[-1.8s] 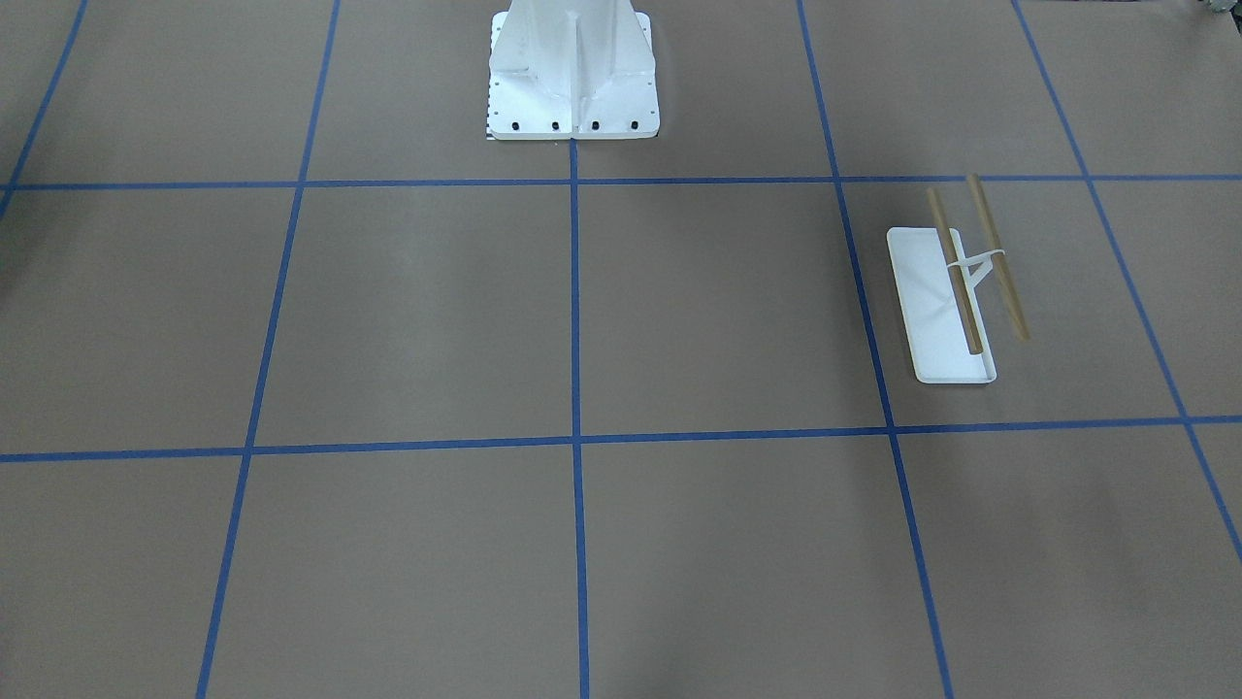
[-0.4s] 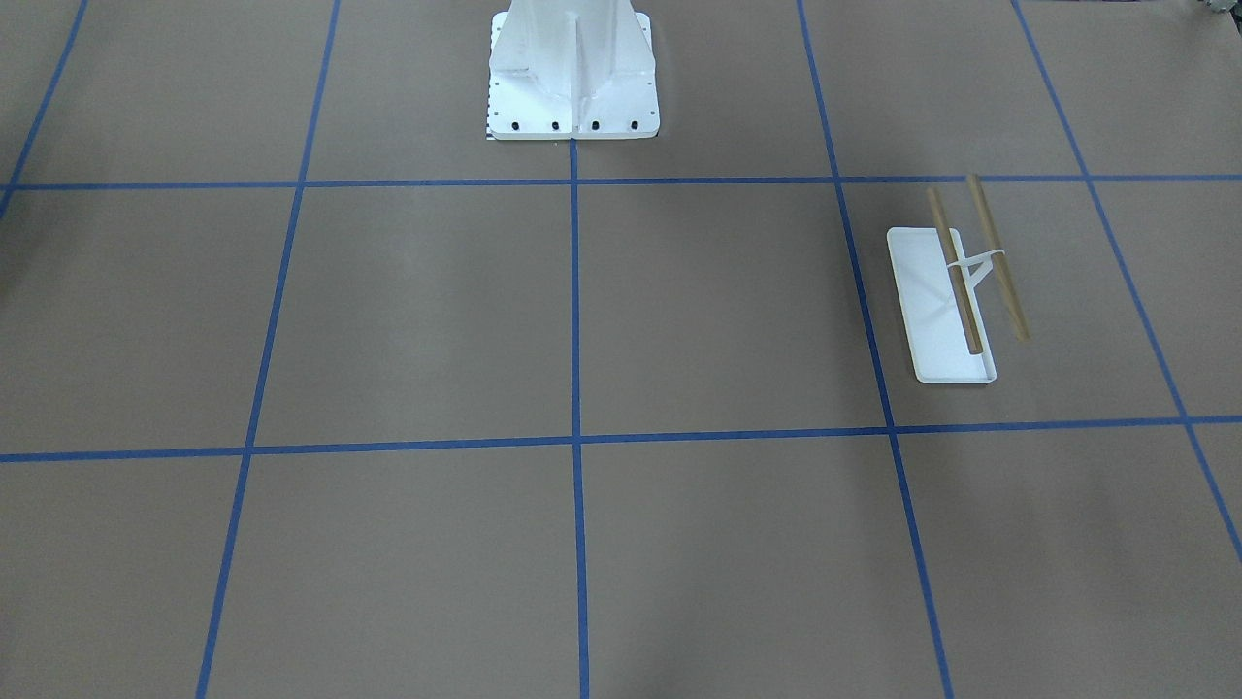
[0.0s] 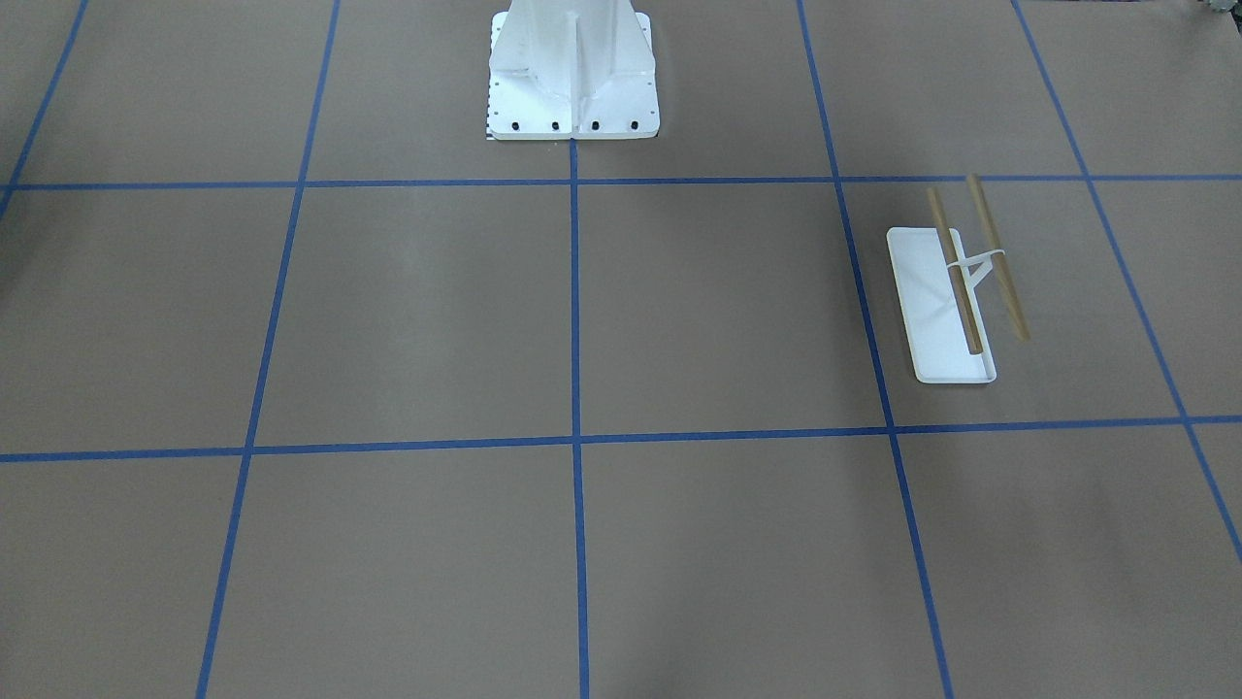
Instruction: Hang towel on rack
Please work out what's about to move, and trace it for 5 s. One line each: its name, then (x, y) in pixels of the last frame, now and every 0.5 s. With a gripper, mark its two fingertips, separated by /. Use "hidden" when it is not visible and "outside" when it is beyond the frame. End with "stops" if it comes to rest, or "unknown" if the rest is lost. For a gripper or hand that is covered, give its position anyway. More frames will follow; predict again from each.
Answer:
grey and blue towel: hidden hidden hidden hidden hidden (4, 557) (41, 536) (119, 495) (249, 449) (379, 403) (420, 394)
robot's left gripper: outside outside outside outside outside outside/(1220, 384) (1084, 385)/(1038, 419) (912, 367)/(873, 419) (774, 337)/(742, 399) (660, 287)/(634, 357) (629, 287)/(603, 354)
robot's right gripper: outside outside outside outside outside outside outside (33, 470)/(32, 470) (231, 391)/(230, 391) (350, 356)/(349, 356) (420, 336)/(420, 336)

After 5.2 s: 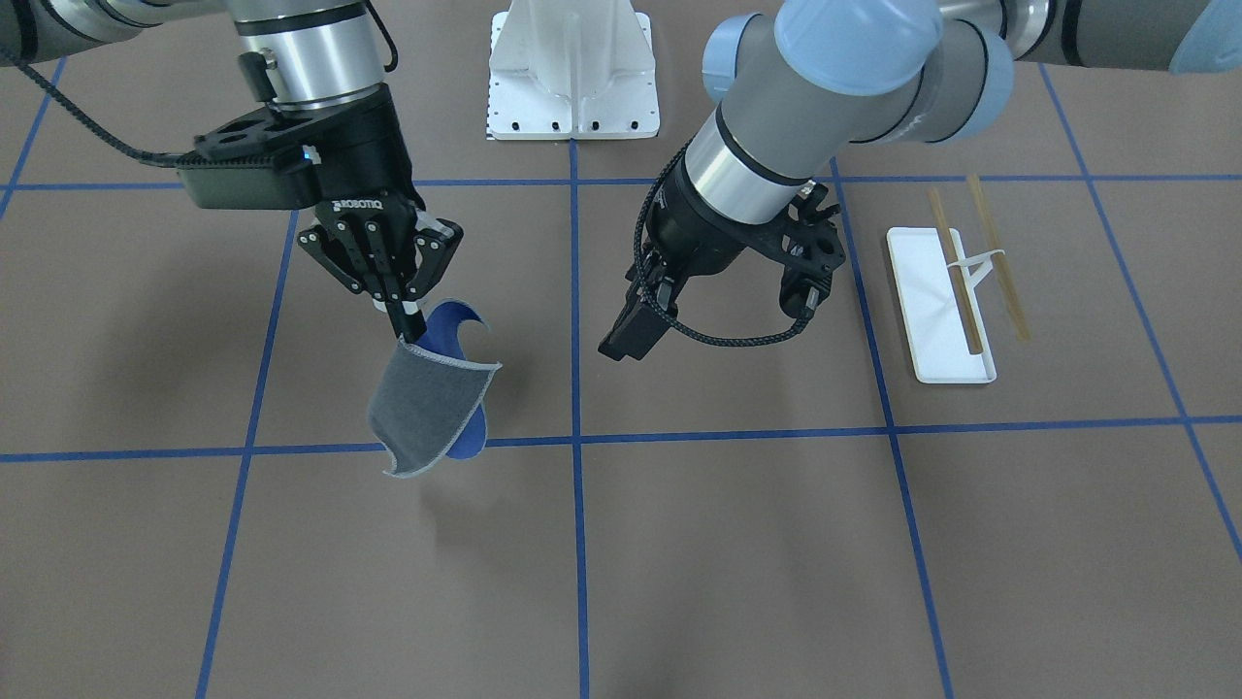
grey and blue towel: (435, 390) (446, 386) (457, 382) (467, 377) (472, 370) (477, 363) stops
robot's left gripper: (634, 291)/(600, 351) (653, 310)/(606, 360) (607, 304)/(575, 363) (551, 290)/(527, 357) (531, 294)/(514, 366) (531, 291)/(515, 363) (523, 282)/(509, 355) (516, 277)/(504, 345) (515, 292)/(514, 298) (516, 289)/(514, 299) (530, 257)/(512, 322)
robot's right gripper: (438, 330)/(437, 330) (442, 327)/(442, 327) (445, 325)/(445, 325) (453, 322)/(452, 322) (456, 306)/(455, 306) (462, 293)/(461, 293) (469, 292)/(468, 292) (473, 288)/(473, 289) (452, 299)/(451, 299) stops

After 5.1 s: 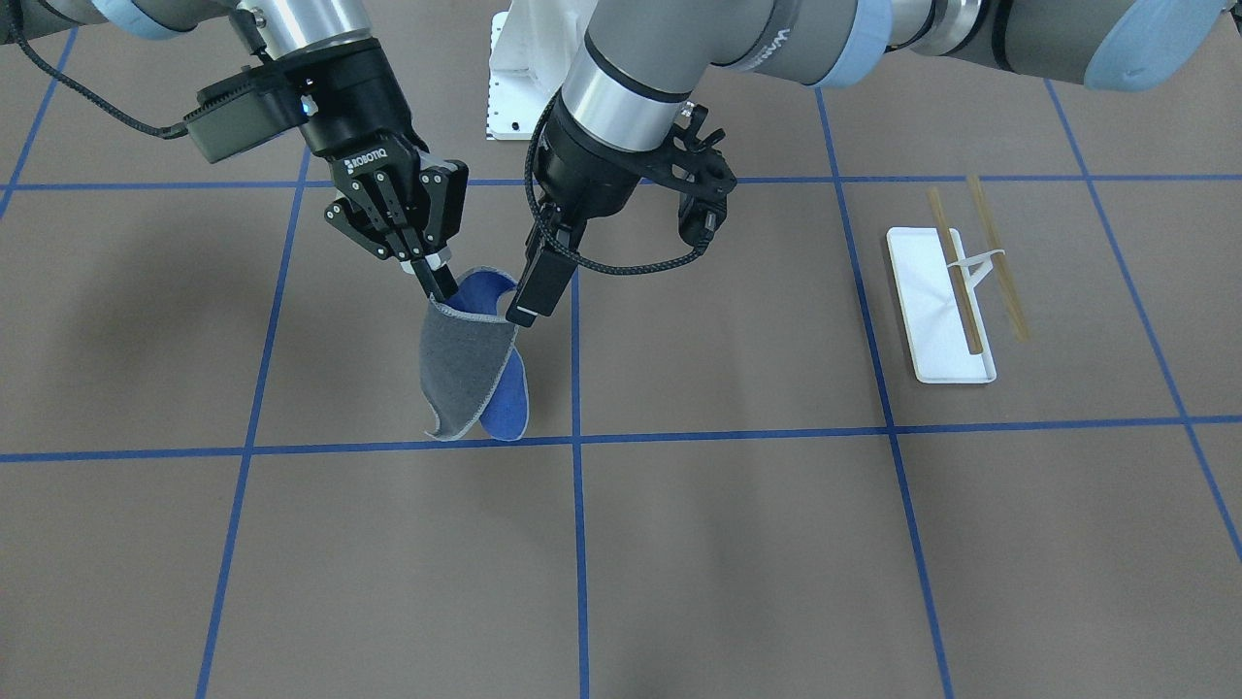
grey and blue towel: (473, 359) (478, 357) (483, 355) (487, 353) (479, 355) (470, 356) (474, 353) (512, 338) (595, 325) (683, 313) (771, 300)
robot's left gripper: (531, 255)/(512, 323) (530, 260)/(515, 330) (520, 257)/(507, 327) (514, 264)/(501, 335) (505, 262)/(494, 329) (493, 293)/(491, 301) (488, 292)/(488, 293) (502, 303)/(502, 304) (582, 298)/(582, 299) (688, 257)/(688, 258) (799, 254)/(798, 255)
robot's right gripper: (451, 298)/(450, 298) (456, 290)/(455, 290) (464, 287)/(463, 287) (468, 284)/(468, 284) (469, 277)/(469, 277) (465, 278)/(464, 278) (464, 276)/(463, 277) (464, 259)/(423, 272) (400, 255)/(317, 273) (229, 312)/(126, 322) (23, 363)/outside

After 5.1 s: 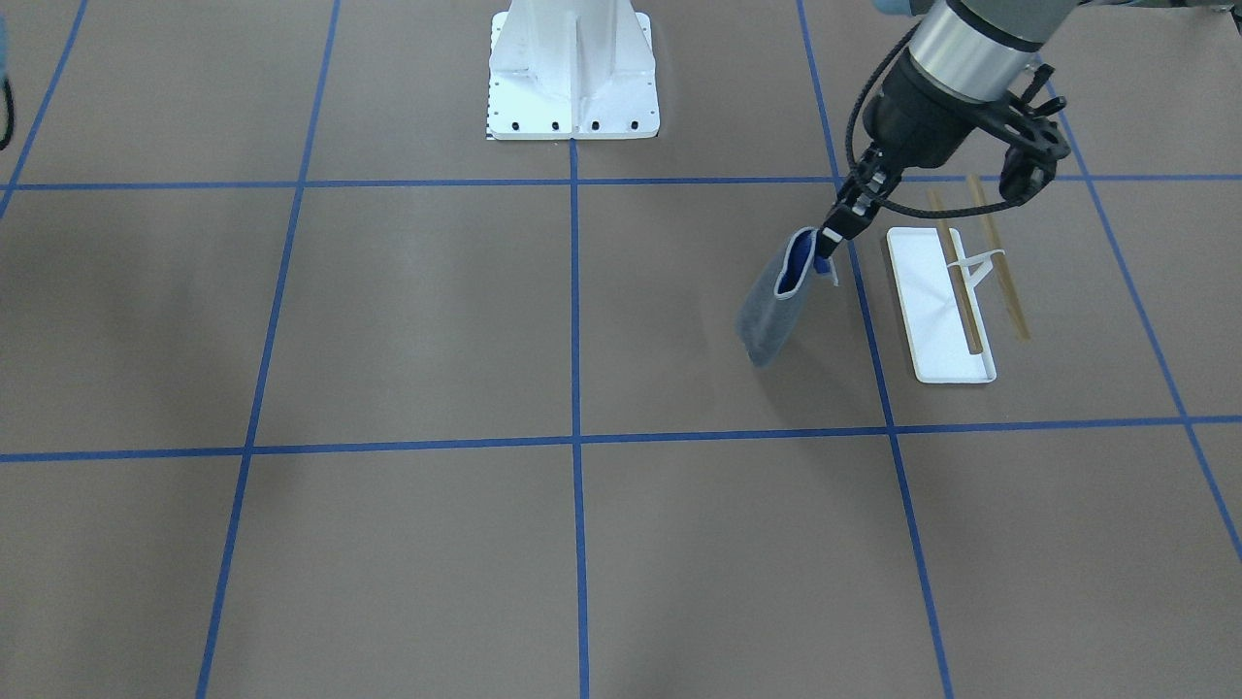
grey and blue towel: (780, 299) (874, 300) (940, 297) (960, 285) (979, 272) stops
robot's left gripper: (812, 255)/(812, 255) (936, 267)/(936, 268) (1004, 241)/(1004, 242) (1039, 214)/(1038, 215) (1084, 233)/(1083, 233) (1094, 251)/(1093, 252) (1119, 250)/(1093, 273) (1164, 250)/(1129, 281) outside/(1218, 274) outside outside

